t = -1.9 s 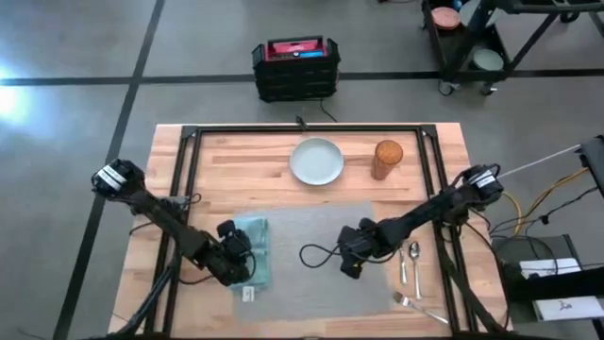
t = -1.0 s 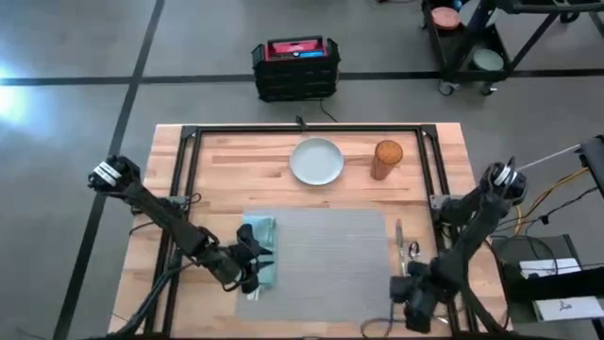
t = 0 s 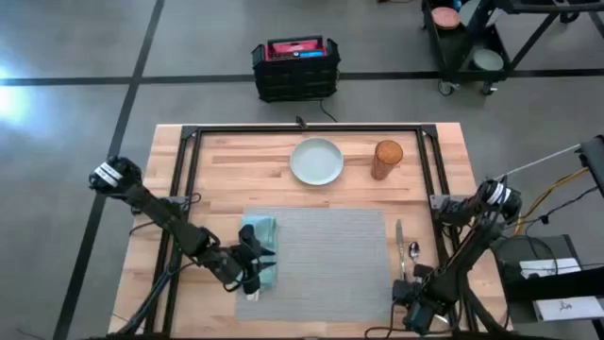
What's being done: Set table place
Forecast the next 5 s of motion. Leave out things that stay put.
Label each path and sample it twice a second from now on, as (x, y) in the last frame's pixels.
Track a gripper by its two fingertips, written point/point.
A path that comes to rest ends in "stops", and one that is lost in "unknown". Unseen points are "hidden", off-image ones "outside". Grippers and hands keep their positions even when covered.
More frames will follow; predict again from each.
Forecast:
silver fork: (418, 308) (414, 304) (404, 295) hidden (290, 235) (287, 231) (286, 230) (283, 232) (270, 238) (255, 244) (251, 246)
left gripper: (276, 253)/(277, 263) (276, 253)/(277, 263) (277, 254)/(278, 263) (272, 251)/(273, 261) (269, 252)/(271, 261) (280, 239)/(284, 247) (286, 230)/(289, 239) (285, 234)/(286, 237) (276, 235)/(277, 238) (260, 247)/(260, 250) (257, 247)/(257, 250)
right gripper: (413, 309)/(416, 304) (408, 304)/(410, 300) (394, 293)/(396, 289) (325, 260)/(327, 257) (293, 240)/(294, 237) (283, 229)/(283, 226) (282, 229)/(282, 225) (286, 229)/(286, 222) (313, 233)/(315, 222) (323, 254)/(325, 242) (322, 256)/(325, 245)

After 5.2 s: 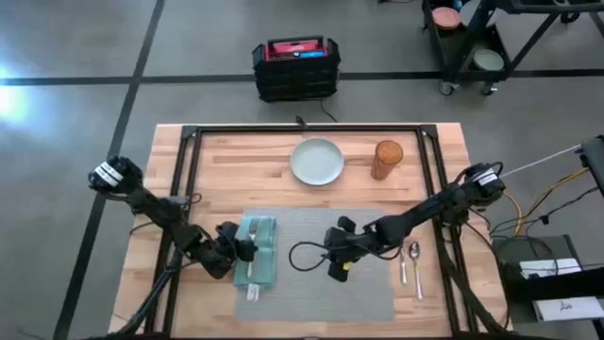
left gripper: (257, 247)/(257, 250) (258, 246)/(258, 249) (257, 249)/(257, 252) (257, 240)/(256, 246) (258, 245)/(257, 254) (257, 245)/(256, 255) (265, 243)/(264, 254) (277, 242)/(278, 252) (284, 243)/(285, 252) stops
right gripper: (322, 256)/(325, 245) (322, 256)/(325, 245) (322, 256)/(325, 245) (322, 256)/(325, 245) (322, 256)/(325, 245) (322, 256)/(325, 245) (325, 257)/(327, 246) (349, 253)/(353, 243) (382, 258)/(390, 250) (402, 266)/(410, 261) (410, 269)/(417, 267)

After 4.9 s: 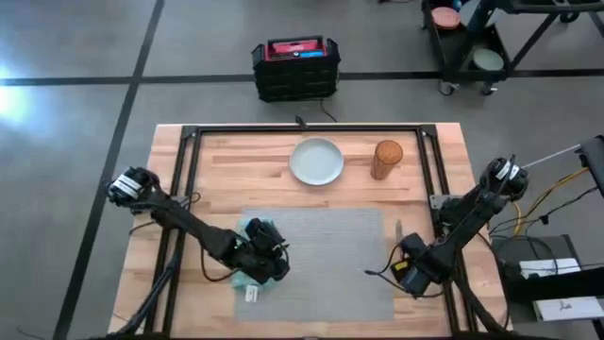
silver spoon: (416, 267) (404, 265) (391, 263) (382, 259) (376, 255) stops
right gripper: (412, 269)/(420, 267) (400, 267)/(406, 265) (388, 264)/(393, 263) (380, 261)/(384, 260) (375, 259)/(379, 258) (374, 258)/(381, 256) (377, 255)/(387, 251) (389, 254)/(400, 250) (392, 255)/(403, 252) stops

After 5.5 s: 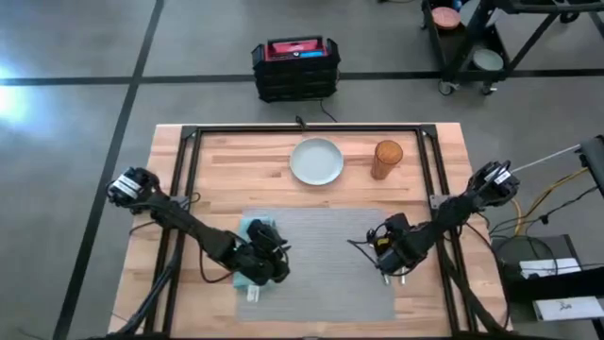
silver table knife: (400, 252) (400, 252) (400, 252) (400, 253) (403, 254) (405, 256) (405, 257) (398, 258) (381, 258) (368, 257) (361, 256)
right gripper: (394, 256)/(405, 253) (396, 256)/(404, 254) (397, 256)/(403, 254) (398, 255)/(402, 253) (400, 255)/(404, 253) (400, 254)/(405, 252) (401, 254)/(405, 253) (394, 255)/(398, 253) (378, 256)/(382, 254) (365, 255)/(369, 254) (359, 254)/(363, 253)

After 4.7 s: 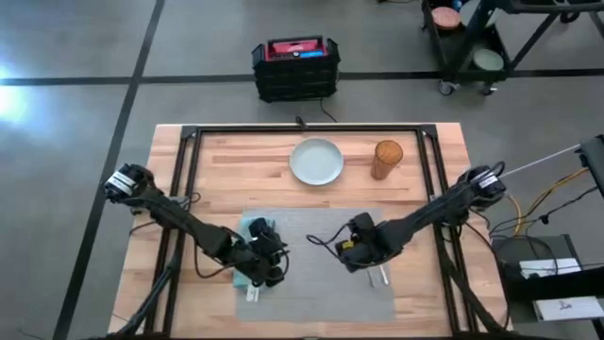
left gripper: (287, 245)/(290, 252) (287, 245)/(290, 252) (287, 245)/(290, 252) (288, 245)/(290, 252) (288, 245)/(290, 252) (293, 246)/(295, 253) (306, 248)/(307, 255) (332, 246)/(333, 253) (335, 246)/(336, 253) (332, 246)/(333, 253) (329, 246)/(329, 254)
right gripper: (360, 255)/(363, 254) (359, 252)/(362, 251) (358, 255)/(361, 254) (357, 256)/(361, 255) (355, 257)/(362, 255) (357, 255)/(366, 250) (367, 249)/(374, 241) (389, 258)/(396, 250) (389, 263)/(395, 255) (383, 265)/(388, 257) (377, 267)/(381, 260)

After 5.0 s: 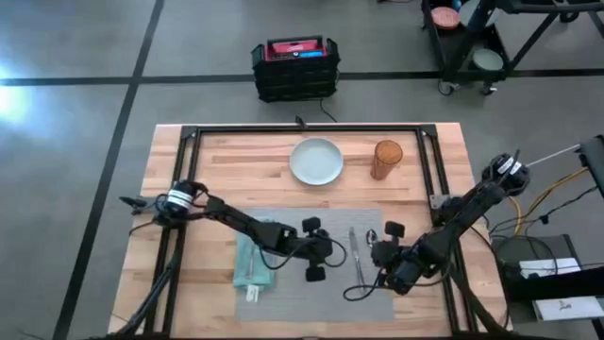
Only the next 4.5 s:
left gripper: (329, 246)/(329, 254) (324, 243)/(325, 251) (323, 243)/(324, 250) (323, 243)/(324, 250) (323, 243)/(324, 250) (322, 243)/(323, 251) (322, 244)/(323, 251) (320, 242)/(321, 250) (306, 234)/(307, 242) (279, 221)/(280, 229)
right gripper: (377, 267)/(381, 260) (366, 262)/(369, 254) (357, 257)/(358, 251) (353, 255)/(354, 249) (354, 255)/(355, 249) (354, 255)/(355, 249) (356, 254)/(357, 248) (357, 250)/(358, 245) (348, 232)/(349, 225) (326, 200)/(327, 194)

